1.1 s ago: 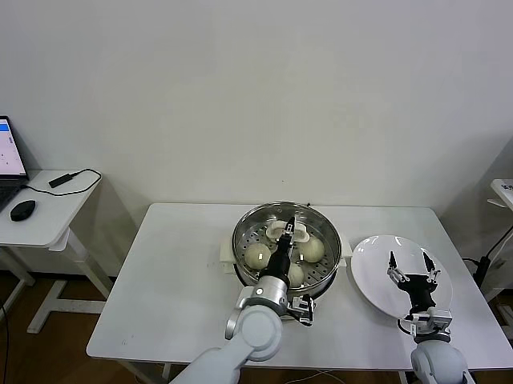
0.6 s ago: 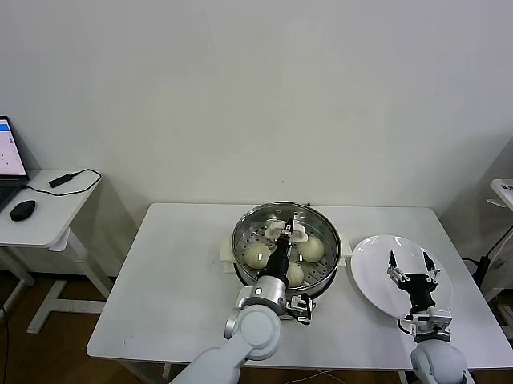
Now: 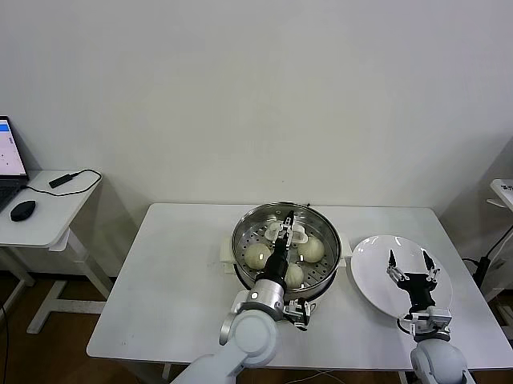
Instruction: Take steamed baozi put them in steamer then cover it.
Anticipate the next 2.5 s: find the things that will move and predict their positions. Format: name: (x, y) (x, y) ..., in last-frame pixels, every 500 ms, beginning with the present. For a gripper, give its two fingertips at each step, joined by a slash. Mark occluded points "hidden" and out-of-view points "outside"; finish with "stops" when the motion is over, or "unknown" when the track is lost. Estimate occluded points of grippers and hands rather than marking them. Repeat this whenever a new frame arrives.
robot's left gripper: (291, 212)/(290, 229) (284, 220)/(285, 245) (232, 195)/(256, 220) (175, 207)/(208, 221) (160, 220)/(194, 229) (162, 225)/(195, 234)
robot's right gripper: (428, 253)/(395, 251) (429, 249)/(395, 248) (432, 252)/(399, 250) (419, 263)/(387, 262) (413, 269)/(381, 268) (413, 273)/(381, 272)

